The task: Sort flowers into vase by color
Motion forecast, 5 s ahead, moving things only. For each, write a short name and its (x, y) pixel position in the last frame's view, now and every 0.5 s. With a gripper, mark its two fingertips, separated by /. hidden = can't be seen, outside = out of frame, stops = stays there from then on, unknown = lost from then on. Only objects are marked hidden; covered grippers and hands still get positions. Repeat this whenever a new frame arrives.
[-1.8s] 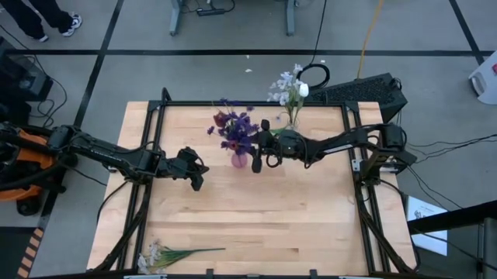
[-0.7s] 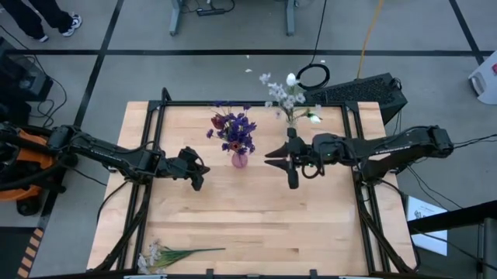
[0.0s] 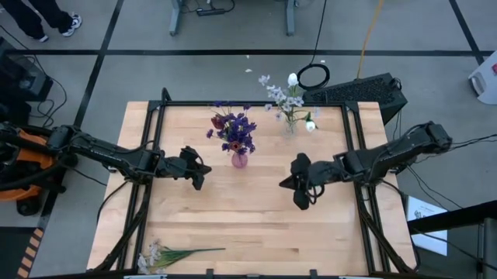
white flower bunch with green stem: (169, 257) (169, 257) (169, 257) (169, 257) (169, 257) (169, 257) (169, 257) (169, 257) (169, 257) (184, 246) (230, 215)
robot's left gripper: (211, 169)/(212, 169) (208, 179)/(210, 185) (194, 191)/(195, 195) (192, 198)/(193, 202) (202, 196)/(203, 204) (204, 206)/(205, 216) (209, 212)/(211, 223) (191, 229)/(194, 239) (181, 246)/(184, 257) (188, 244)/(188, 247) (240, 220)/(240, 220)
robot's right gripper: (280, 185)/(280, 185) (266, 205)/(266, 205) (217, 231)/(217, 231) (224, 234)/(224, 234) (232, 243)/(232, 243) (254, 252)/(254, 252) (290, 241)/(290, 241) (302, 226)/(302, 226) stops

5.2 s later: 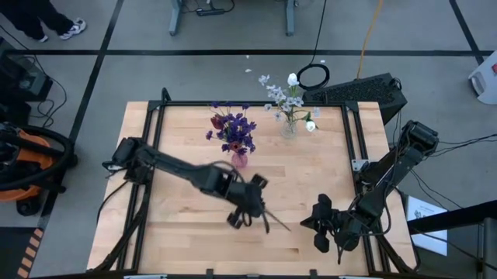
white flower bunch with green stem: (252, 200) (268, 183) (274, 183) (280, 183) (284, 183) (284, 183) (284, 183) (284, 183) (284, 183) (282, 183) (294, 184)
robot's left gripper: (260, 209)/(260, 209) (270, 188)/(270, 188) (277, 185)/(274, 185) (280, 176)/(272, 179) (258, 182)/(256, 190) (234, 193)/(234, 193) (207, 178)/(207, 179) (198, 175)/(198, 175) stops
robot's right gripper: (301, 224)/(301, 224) (300, 220)/(300, 220) (298, 214)/(298, 214) (298, 215)/(298, 215) (296, 212)/(296, 212) (284, 197)/(284, 197) (289, 184)/(289, 184) (278, 192)/(283, 191) (279, 201)/(288, 200) (282, 202)/(285, 202) (302, 201)/(302, 200)

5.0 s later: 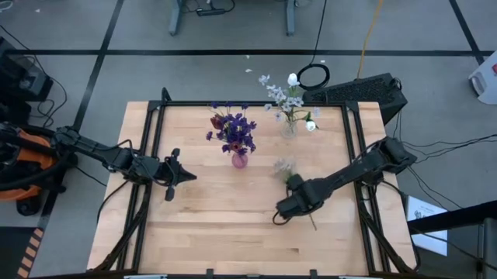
white flower bunch with green stem: (294, 184) (330, 160) (348, 102) (337, 75) (308, 60) (305, 56) (330, 42) (312, 59) (298, 68) (304, 72) (304, 77)
robot's left gripper: (196, 178)/(196, 178) (197, 171)/(197, 171) (198, 163)/(198, 163) (198, 161)/(198, 161) stops
robot's right gripper: (302, 201)/(302, 200) (332, 178)/(332, 178) (338, 125)/(338, 125) (331, 101)/(331, 101) (306, 81)/(306, 81) (297, 79)/(297, 79) (322, 62)/(322, 62) (309, 81)/(309, 81) (297, 84)/(297, 84) (302, 90)/(302, 90) (294, 100)/(294, 100)

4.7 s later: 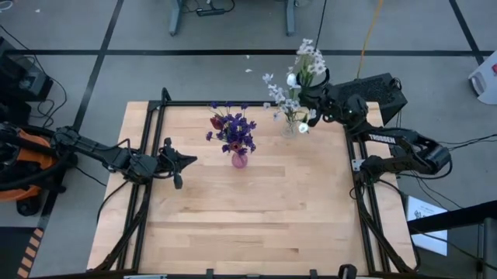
white flower bunch with green stem: (306, 74) (303, 79) (299, 84) (296, 90) stops
robot's right gripper: (299, 93)/(299, 93) (291, 104)/(291, 103) (289, 107)/(289, 106) (292, 110)/(294, 107) (303, 108)/(307, 104) (323, 113)/(324, 112) (311, 135)/(311, 135) (296, 150)/(296, 150) stops

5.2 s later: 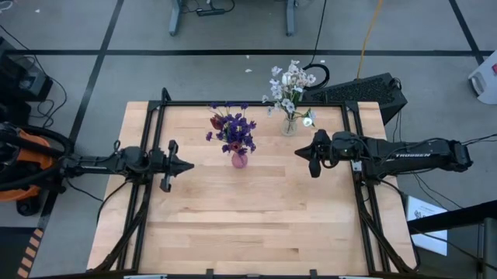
robot's right gripper: (294, 152)/(294, 152) (295, 154)/(295, 154) (294, 168)/(294, 168) (303, 170)/(303, 170) (310, 165)/(310, 165) stops

